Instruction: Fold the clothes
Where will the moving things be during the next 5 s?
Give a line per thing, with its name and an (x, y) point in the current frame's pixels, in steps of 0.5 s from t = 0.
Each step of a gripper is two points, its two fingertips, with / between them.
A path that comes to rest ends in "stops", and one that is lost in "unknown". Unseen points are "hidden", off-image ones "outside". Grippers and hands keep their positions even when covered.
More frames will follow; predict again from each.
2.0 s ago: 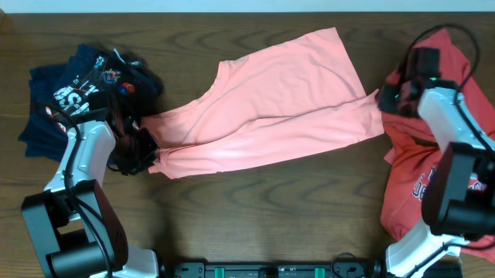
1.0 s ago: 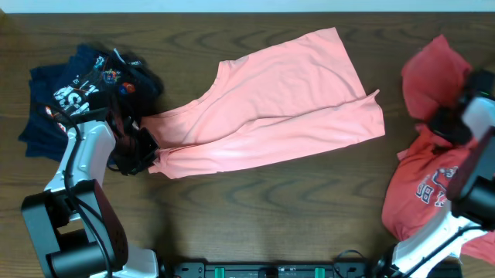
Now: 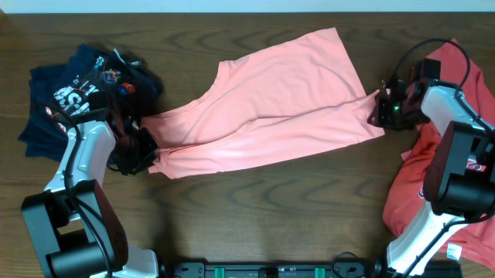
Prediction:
pink t-shirt: (272, 113) (278, 120) (283, 127) (284, 127) (284, 127) (284, 127) (284, 128) (285, 130) (285, 132) (285, 137) (280, 147)
robot's left gripper: (157, 158)/(159, 156) (158, 162)/(159, 161) (147, 157)/(160, 146) (178, 95)/(197, 89) (217, 70)/(236, 69) (241, 72)/(257, 73) (251, 84)/(252, 84) (254, 88)/(254, 88) (259, 91)/(260, 91) (255, 105)/(255, 105) (247, 126)/(247, 126)
robot's right gripper: (370, 122)/(376, 123) (397, 156)/(397, 156) (402, 149)/(413, 153) (392, 108)/(413, 113) (361, 82)/(393, 84) (351, 80)/(381, 81) (355, 75)/(381, 76) (343, 57)/(370, 58) (342, 58)/(346, 58) (367, 73)/(367, 73) (392, 108)/(392, 108)

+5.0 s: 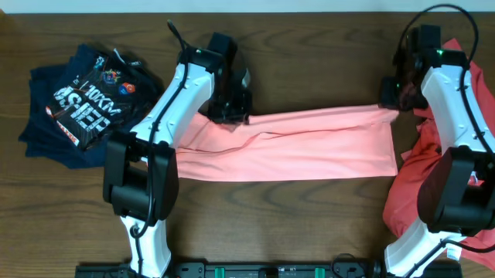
robot's left gripper: (247, 123)/(248, 123) (245, 145)/(257, 145) (238, 141)/(255, 141) (263, 134)/(281, 137) (257, 161)/(258, 161) (221, 145)/(237, 146) (162, 141)/(181, 134) (156, 156)/(175, 148) (151, 149)/(177, 139) (159, 151)/(180, 142) (177, 145)/(178, 144)
robot's right gripper: (391, 106)/(391, 106) (397, 124)/(404, 125) (402, 134)/(417, 136) (392, 144)/(410, 147) (391, 146)/(409, 149) (390, 145)/(410, 149) (388, 144)/(410, 147) (383, 146)/(405, 149) stops

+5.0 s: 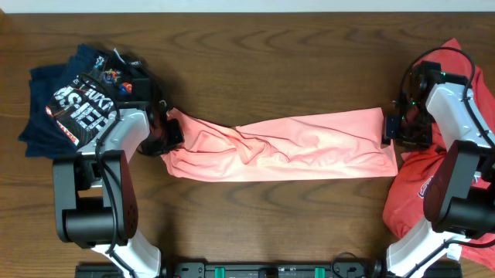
pink t-shirt: (282, 149) (271, 148) (281, 148) (291, 148) (300, 148) (300, 148) (300, 148) (301, 149) (307, 149) (316, 145) (281, 153)
robot's left gripper: (177, 145)/(178, 144) (153, 138)/(154, 137) (170, 126)/(170, 126) (269, 135)/(269, 135) (300, 142)/(301, 142) (282, 129)/(295, 131) (197, 138)/(211, 133) (181, 138)/(195, 132) (180, 142)/(195, 135) stops
robot's right gripper: (383, 146)/(405, 150) (383, 147)/(405, 151) (383, 147)/(405, 151) (383, 147)/(405, 151) (383, 147)/(405, 151) (381, 147)/(405, 151) (362, 146)/(387, 150) (342, 143)/(355, 145) (372, 143)/(372, 143) (336, 127)/(336, 127) (274, 143)/(274, 143)

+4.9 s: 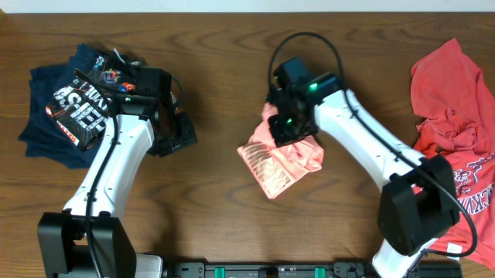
pink t-shirt: (282, 152) (278, 157) (275, 159) (274, 157) (273, 153) (283, 150) (285, 150) (279, 144) (186, 87) (113, 89) (86, 96)
robot's left gripper: (180, 142)/(195, 136) (180, 143)/(195, 137) (190, 135)/(207, 129) (238, 128)/(256, 129) (242, 157)/(258, 157) (232, 121)/(262, 122) (251, 129)/(275, 129) (280, 139)/(281, 139) (179, 72)/(179, 72) (58, 94)/(64, 88) (58, 96)/(83, 75)
robot's right gripper: (278, 140)/(278, 140) (261, 175)/(279, 166) (286, 149)/(301, 143) (298, 156)/(311, 154) (300, 148)/(320, 144) (321, 118)/(349, 112) (331, 125)/(363, 118) (332, 126)/(363, 120) (333, 128)/(364, 122) (333, 129)/(364, 123) (324, 117)/(360, 112)

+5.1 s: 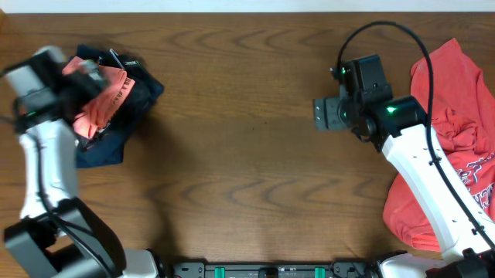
robot's left gripper: (80, 88)/(107, 70) (174, 150)/(207, 147) (157, 159)/(195, 158) (109, 198)/(158, 208) (114, 218)/(161, 227) (120, 224)/(165, 233) (120, 224)/(165, 233) (120, 224)/(165, 233) (120, 224)/(165, 233) (123, 191)/(165, 190) (129, 159)/(168, 157)
robot's right gripper: (316, 108)/(355, 103) (341, 128)/(378, 136) (360, 144)/(400, 152) (396, 179)/(446, 187) (391, 199)/(440, 208) (381, 164)/(428, 167) (359, 156)/(402, 152) stops

